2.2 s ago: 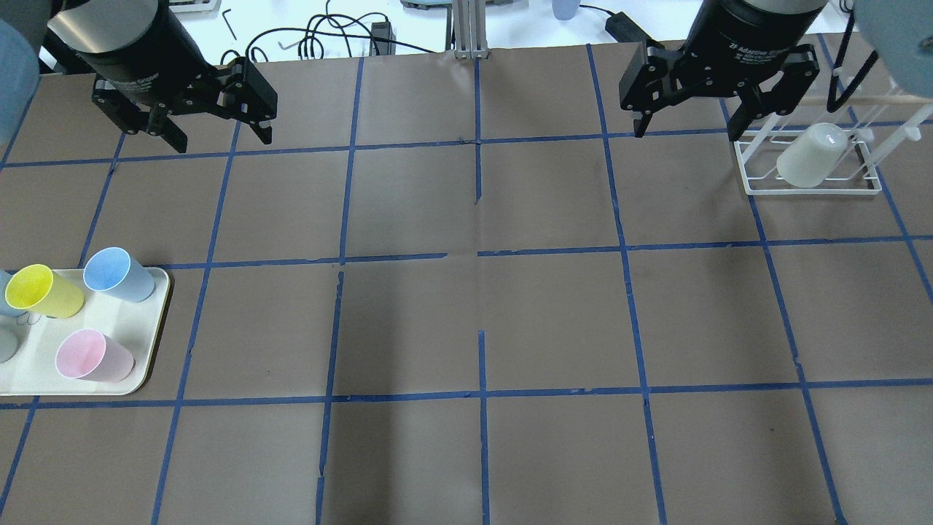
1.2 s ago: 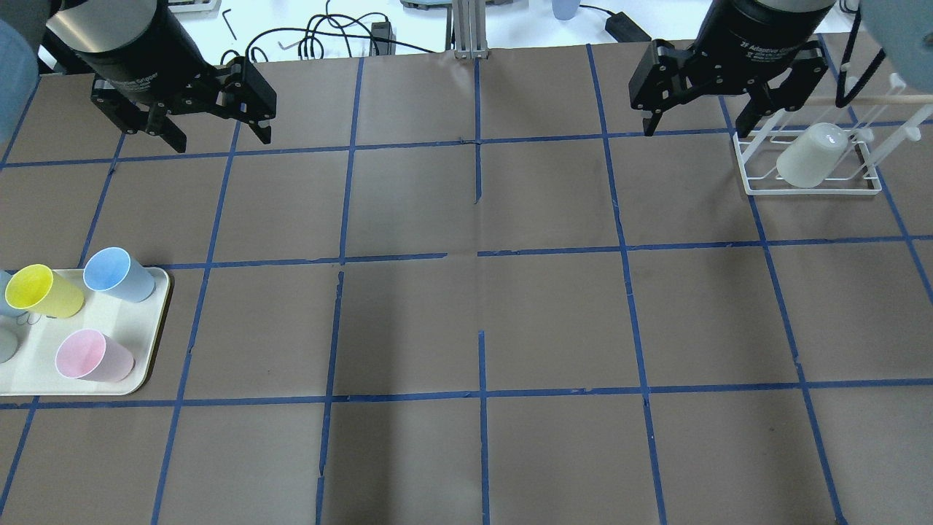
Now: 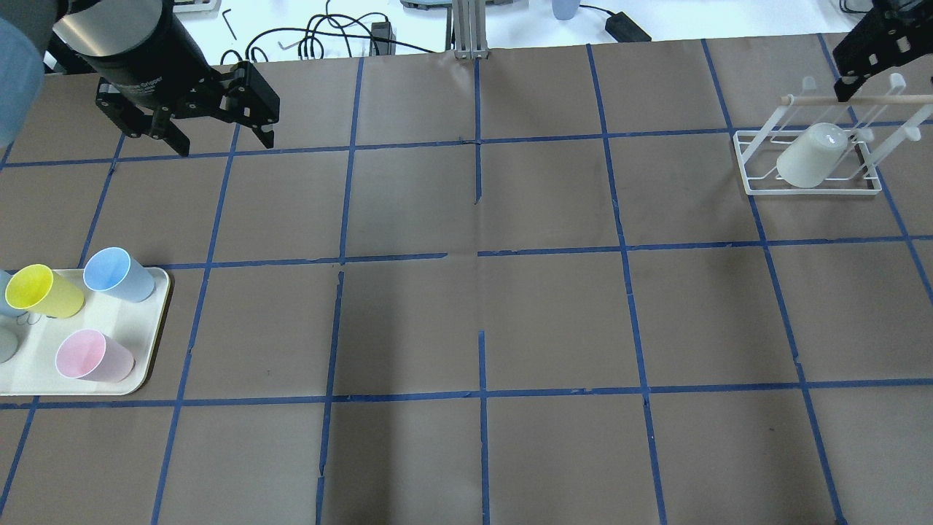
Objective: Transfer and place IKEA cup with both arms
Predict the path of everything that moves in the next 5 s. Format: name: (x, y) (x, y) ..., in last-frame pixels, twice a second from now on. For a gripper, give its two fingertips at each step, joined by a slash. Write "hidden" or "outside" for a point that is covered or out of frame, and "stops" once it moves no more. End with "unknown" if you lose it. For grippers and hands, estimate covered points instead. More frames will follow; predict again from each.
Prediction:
white plastic cup: (812, 155) (812, 155) (812, 155) (812, 155) (812, 155) (812, 155) (812, 155) (811, 155) (811, 156) (843, 129) (888, 94)
robot's right gripper: (844, 95)/(932, 89) (883, 92)/outside (843, 106)/(912, 100) (811, 127)/(872, 123) (804, 137)/(863, 133) (800, 138)/(858, 134) (794, 146)/(850, 142) (794, 147)/(846, 144) (801, 147)/(840, 145) (831, 117)/(874, 113) (882, 80)/(932, 76)

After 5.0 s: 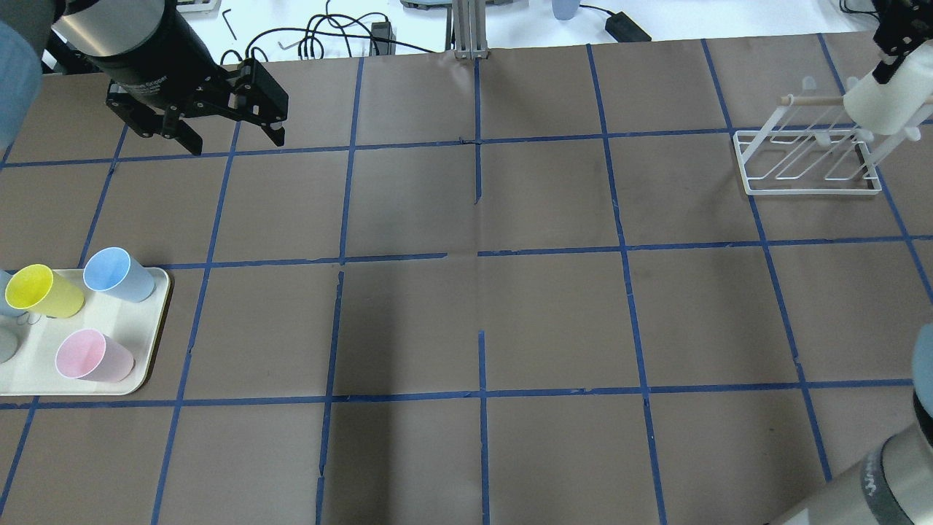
white plastic cup: (891, 92) (874, 121) (836, 149) (749, 167) (683, 158) (630, 135) (589, 123) (559, 121) (536, 120) stops
robot's left gripper: (205, 148)/(280, 139) (231, 156)/(296, 133) (267, 165)/(312, 125) (332, 157)/(345, 99) (389, 143)/(378, 78) (449, 151)/(439, 89) (473, 155)/(463, 99) (516, 166)/(504, 111) (530, 173)/(519, 120) (539, 169)/(531, 126) (537, 159)/(531, 128)
robot's right gripper: (884, 80)/outside (888, 101)/outside (821, 137)/(871, 145) (743, 147)/(782, 168) (674, 133)/(700, 172) (635, 107)/(651, 160) (594, 84)/(606, 146) (560, 81)/(573, 146) (550, 84)/(563, 149) stops

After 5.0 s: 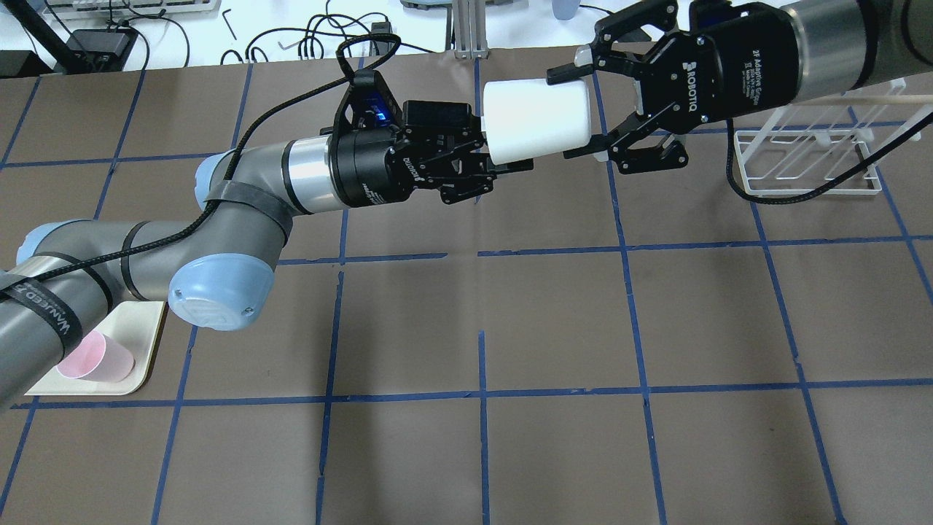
white plastic cup: (536, 120) (536, 120) (535, 120) (522, 119) (491, 117) (403, 154) (314, 192) (192, 229) (68, 265) (11, 298) (4, 318)
robot's left gripper: (538, 158)/(532, 129) (537, 145)/(536, 140) (537, 143)/(536, 140) (535, 142)/(535, 140) (488, 142)/(488, 140) (402, 162)/(404, 160) (298, 200)/(300, 199) (154, 242)/(157, 242) (16, 264)/(18, 264) outside outside
robot's right gripper: (549, 84)/(563, 149) (550, 85)/(563, 150) (556, 73)/(576, 164) (559, 65)/(579, 157) (602, 92)/(634, 164) (649, 151)/(709, 193) (637, 171)/(714, 185) (665, 144)/(750, 146) (659, 127)/(741, 128) (647, 122)/(727, 122) (647, 123)/(727, 123)

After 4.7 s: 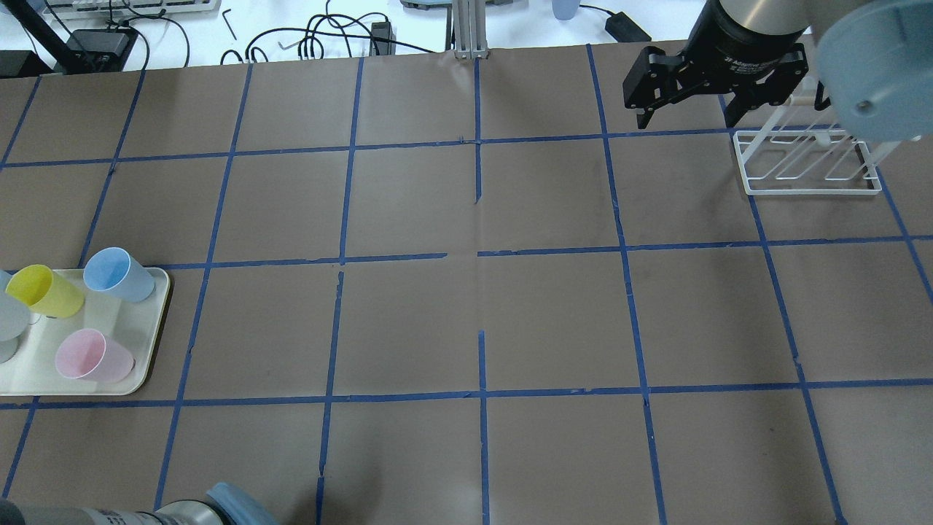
white plastic cup: (0, 314) (7, 322) (14, 330) (21, 338) (26, 343) stops
robot's left gripper: outside outside outside outside (8, 342)/(9, 342) (13, 345)/(14, 345) (6, 343)/(25, 347) (5, 343)/(24, 347) outside/(9, 339) outside outside/(1, 254)

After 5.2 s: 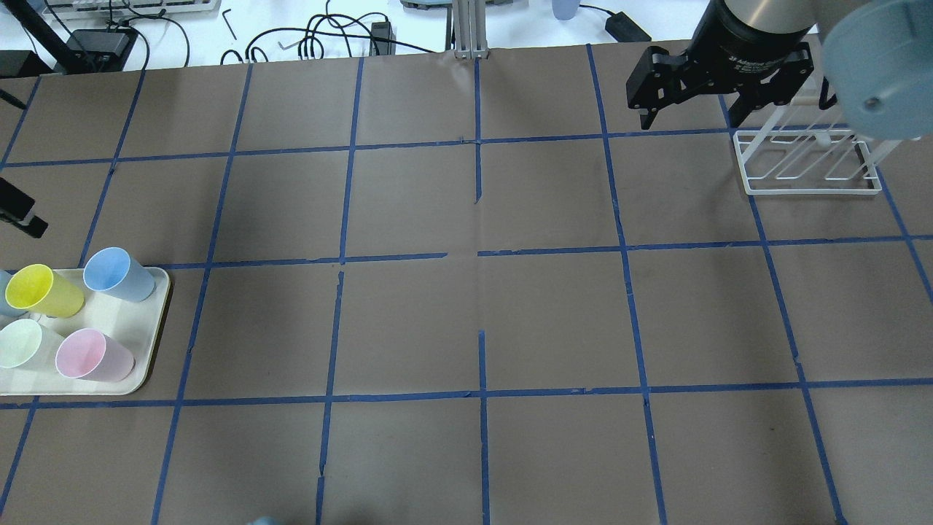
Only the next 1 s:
robot's left gripper: outside/(39, 232) (133, 187)/(204, 184) (198, 167)/(273, 161)

